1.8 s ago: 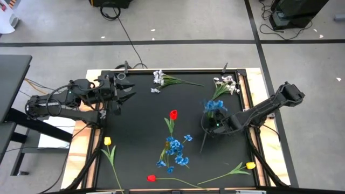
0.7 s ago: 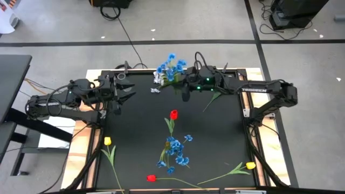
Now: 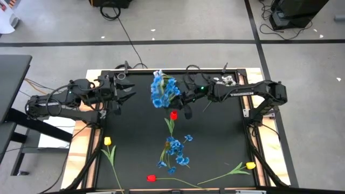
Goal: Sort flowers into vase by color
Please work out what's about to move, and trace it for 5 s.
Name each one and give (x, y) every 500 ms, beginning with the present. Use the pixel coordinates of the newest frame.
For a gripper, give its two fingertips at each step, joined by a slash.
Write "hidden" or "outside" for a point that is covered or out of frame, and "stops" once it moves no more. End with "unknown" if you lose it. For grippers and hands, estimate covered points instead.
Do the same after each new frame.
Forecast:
blue flower bunch: (165, 95) (161, 112) (161, 113) (160, 114) (160, 116) (161, 120) (164, 123) (167, 127) stops
red tulip with leaves: (171, 126) (174, 130) (173, 131) (173, 131) (173, 132) (174, 133) (177, 135) (181, 136) stops
robot's right gripper: (163, 108)/(163, 107) (160, 123)/(159, 123) (159, 124)/(159, 123) (160, 125)/(159, 124) (161, 127)/(159, 126) (163, 129)/(158, 125) (166, 129)/(161, 124) (171, 133)/(162, 127) (176, 130)/(164, 124) (172, 132)/(160, 123) (174, 132)/(162, 123)

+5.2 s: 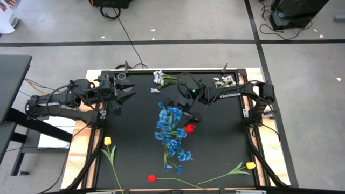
blue flower bunch: (169, 126) (174, 129) (175, 132) stops
robot's right gripper: (179, 129)/(166, 123) (181, 128)/(169, 125) (168, 115)/(159, 111) (163, 94)/(163, 91) (185, 98)/(190, 93) (197, 124)/(202, 121) (190, 150)/(194, 145) (183, 173)/(184, 166) (174, 185)/(174, 177) (177, 181)/(176, 177) (178, 175)/(178, 175)

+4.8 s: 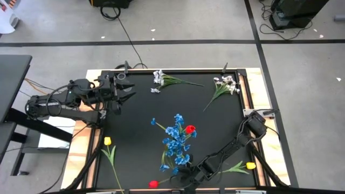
red tulip with bare stem: (173, 179) (174, 180) (175, 164) (172, 123) (166, 92) (169, 65) (159, 71) (155, 78) (155, 77) (155, 77) (145, 94)
robot's left gripper: (135, 85)/(135, 92) (135, 85)/(135, 92) (135, 85)/(135, 92) (135, 85)/(135, 92) (135, 85)/(135, 92) (134, 84)/(135, 92) (140, 80)/(142, 86) (138, 66)/(141, 72) (149, 69)/(150, 75) (152, 72)/(152, 73) (135, 87)/(135, 87)
robot's right gripper: (177, 177)/(177, 177) (179, 178)/(179, 178) (181, 161)/(181, 161) (179, 121)/(179, 121) (173, 92)/(173, 92) (173, 63)/(173, 63) (161, 73)/(161, 73) (157, 79)/(157, 79) (157, 79)/(157, 79) (157, 79)/(157, 79) (163, 69)/(162, 67)

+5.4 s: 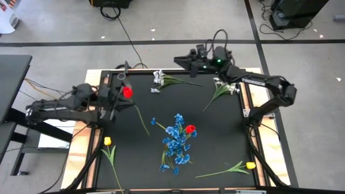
blue flower bunch: (175, 133) (175, 133) (175, 133) (178, 132) (176, 133) (169, 133) stops
blue flower bunch: (175, 153) (175, 153) (175, 153) (186, 149) (188, 148) (185, 148) stops
red tulip with leaves: (182, 136) (182, 136) (182, 136) (186, 133) (183, 131) (177, 131) stops
red tulip with bare stem: (136, 108) (149, 115) (156, 123) (158, 124) (158, 128) (157, 133) (157, 134) (154, 132) (154, 132) (155, 137) (156, 137)
robot's left gripper: (135, 104)/(135, 104) (147, 110)/(147, 110) (153, 118)/(153, 118) (155, 118)/(155, 118) (151, 122)/(151, 123) (149, 129)/(149, 129) (153, 128)/(153, 129) (158, 131)/(156, 134) (159, 131)/(157, 134) (157, 135)/(154, 139) (163, 135)/(159, 142)
robot's right gripper: (174, 60)/(175, 58) (185, 50)/(186, 48) (184, 51)/(185, 49) (183, 54)/(184, 52) (182, 55)/(182, 53) (180, 58)/(181, 56) (178, 63)/(179, 60) (177, 67)/(178, 64) (177, 69)/(177, 65) (176, 72)/(176, 69) (175, 75)/(176, 71)

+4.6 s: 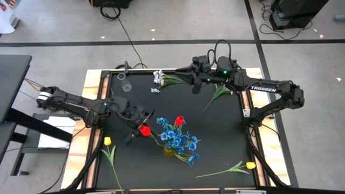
red tulip with bare stem: (155, 138) (157, 136) (159, 134) (161, 132) (162, 131) stops
white flower bunch: (222, 89) (222, 89) (222, 89) (222, 89) (222, 89) (222, 89) (222, 89) (219, 86) (210, 74) (192, 55) (177, 50)
robot's left gripper: (157, 136)/(154, 139) (162, 134)/(158, 141) (163, 129)/(159, 139) (153, 125)/(151, 134) (142, 102)/(144, 109) (135, 94)/(138, 100) (134, 85)/(137, 90) (134, 83)/(137, 87) (138, 77)/(141, 81) (143, 72)/(146, 77) (151, 72)/(154, 80)
robot's right gripper: (176, 73)/(176, 70) (175, 76)/(176, 71) (175, 82)/(176, 76) (176, 85)/(179, 80) (193, 86)/(200, 84) (209, 93)/(217, 95) (214, 92)/(222, 96) (216, 94)/(220, 95) (205, 80)/(206, 81) (188, 68)/(189, 68) (174, 66)/(174, 66)

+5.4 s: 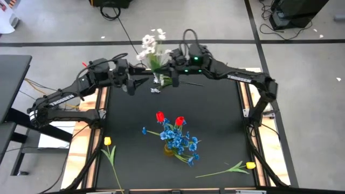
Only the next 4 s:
white flower bunch: (154, 54) (135, 56) (131, 56) (128, 56) (125, 61) (123, 65) (123, 65) (121, 64) (118, 63)
robot's left gripper: (145, 69)/(148, 78) (132, 69)/(135, 79) (120, 71)/(125, 80) (118, 75)/(123, 83) (118, 73)/(124, 81) (117, 69)/(124, 77) (125, 69)/(129, 74) (126, 70)/(126, 70) (120, 66)/(120, 66)
robot's right gripper: (155, 70)/(155, 69) (138, 71)/(138, 71) (129, 73)/(129, 73) (127, 64)/(127, 64) (126, 69)/(126, 69) (123, 76)/(123, 75) (123, 77)/(123, 76) (125, 76)/(125, 70) (142, 71)/(142, 63)

